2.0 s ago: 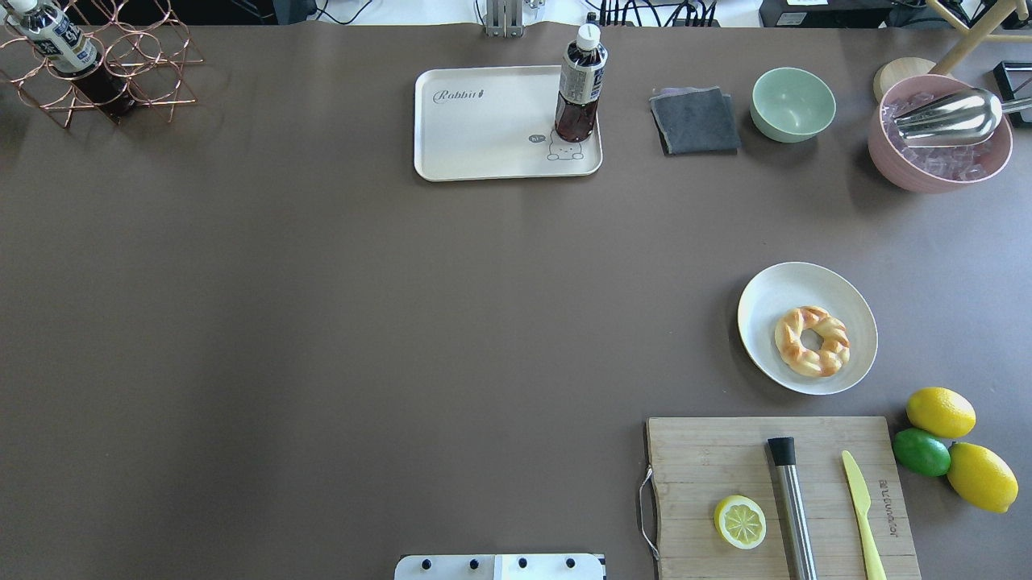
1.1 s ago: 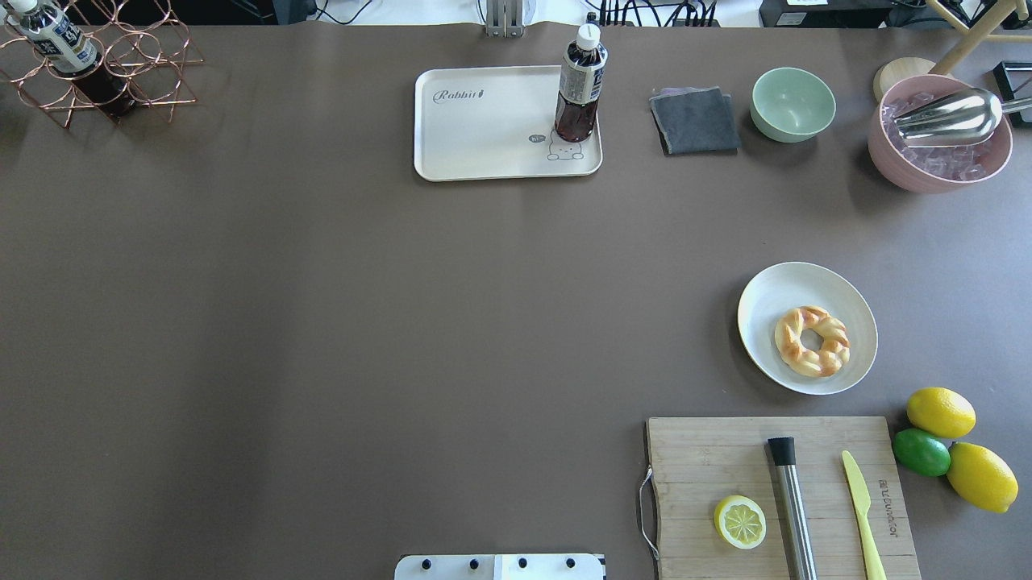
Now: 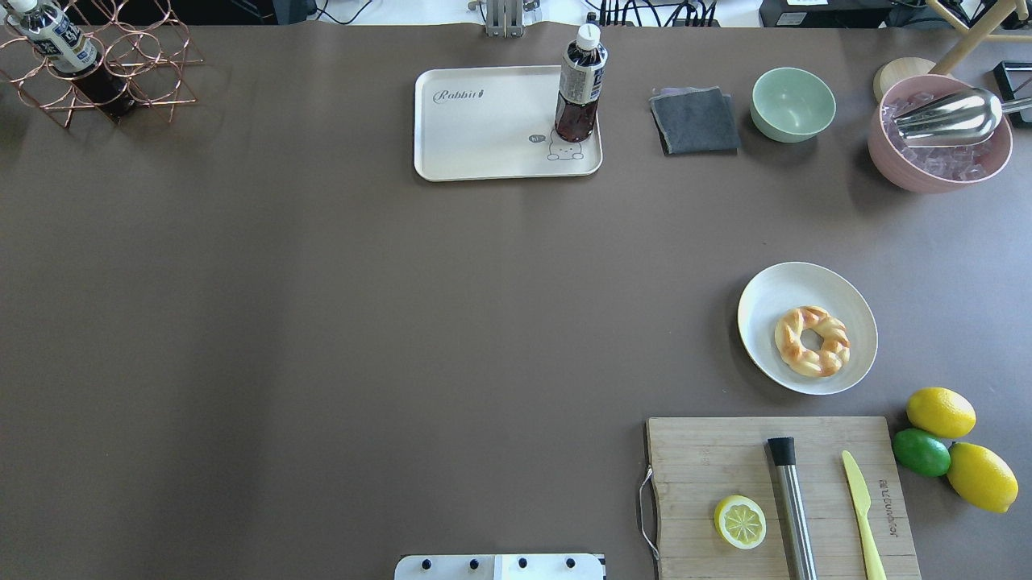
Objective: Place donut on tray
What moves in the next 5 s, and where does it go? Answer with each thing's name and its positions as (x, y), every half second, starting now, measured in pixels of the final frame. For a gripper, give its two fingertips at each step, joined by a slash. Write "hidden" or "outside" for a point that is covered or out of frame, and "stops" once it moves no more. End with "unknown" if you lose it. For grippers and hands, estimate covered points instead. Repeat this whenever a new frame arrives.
white plate: (808, 329) (808, 329) (808, 329) (808, 329) (808, 329) (808, 328) (809, 325) (786, 298) (725, 257) (609, 218) (494, 200)
braided golden donut: (813, 342) (813, 342) (813, 342) (813, 342) (813, 342) (813, 341) (814, 340) (782, 313) (721, 275) (608, 238) (496, 221)
robot's right gripper: outside outside outside (996, 268)/outside (873, 292)/(919, 297) (849, 302)/(888, 305) (855, 306)/(874, 307) (853, 300)/(856, 300) (787, 257)/(788, 257) (678, 208)/(680, 208) (563, 207)/(565, 208)

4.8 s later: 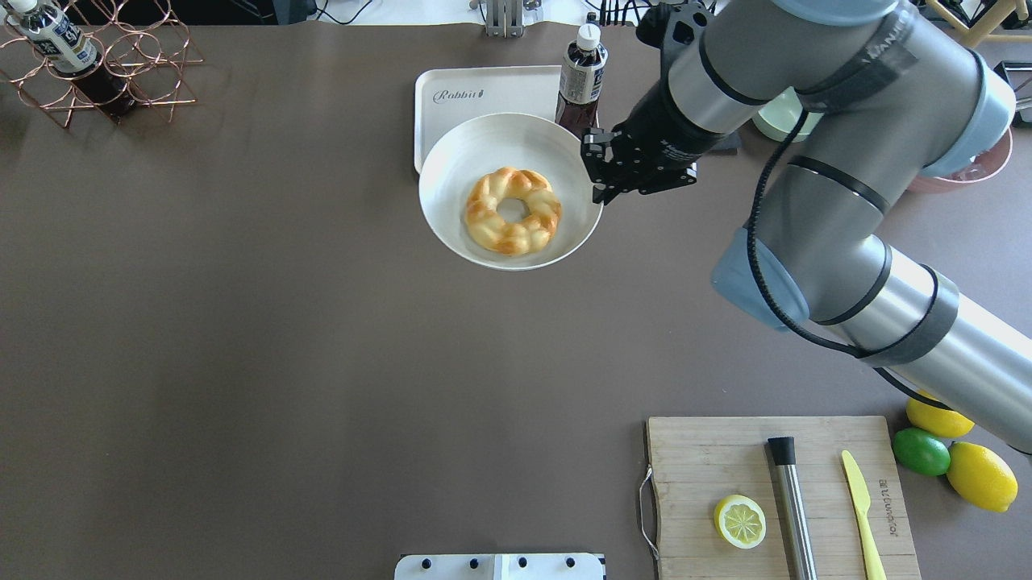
white plate: (511, 190) (476, 211) (452, 225) (451, 224) (449, 222) (447, 221) (445, 222) (450, 227) (454, 224) (451, 160) (435, 93)
braided golden donut: (513, 211) (477, 232) (454, 245) (453, 245) (451, 242) (448, 241) (446, 242) (450, 244) (454, 242) (454, 178) (442, 110)
robot's left gripper: outside (31, 174)/(88, 176) (224, 211)/(284, 199) (304, 238)/(363, 221) (331, 243)/(382, 224) (356, 239)/(382, 228) (364, 237)/(381, 229) (376, 238)/(379, 237) (379, 233)/(383, 232) (385, 172)/(388, 170) (372, 103)/(375, 101)
robot's right gripper: (602, 198)/(604, 198) (548, 221)/(550, 222) (541, 228)/(544, 228) (541, 227)/(543, 227) (540, 226)/(542, 226) (538, 228)/(540, 228) (536, 231)/(539, 232) (524, 232)/(540, 236) (517, 195)/(590, 219) (589, 175)/(661, 196) (714, 168)/(783, 177)

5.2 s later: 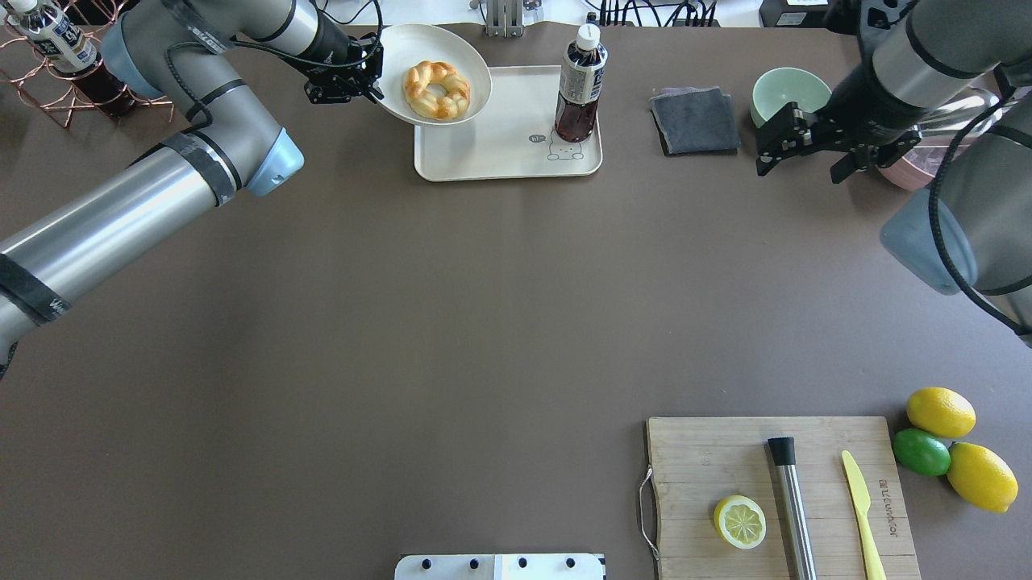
white plate: (429, 74) (454, 84) (467, 92) (473, 101) (478, 109) stops
braided golden donut: (437, 92) (464, 99) (479, 106) (486, 113) (493, 120) stops
robot's left gripper: (374, 97)/(377, 95) (411, 112)/(413, 110) (435, 127)/(437, 125) (437, 133)/(439, 130) (423, 139)/(445, 115) (339, 140)/(372, 117) (130, 115)/(188, 105) outside outside outside outside
robot's right gripper: (759, 171)/(827, 177) (833, 189)/(902, 192) (851, 189)/(920, 193) (854, 191)/(924, 195) (854, 191)/(924, 196) (867, 191)/(937, 191) (933, 180)/(1002, 174) outside outside outside outside

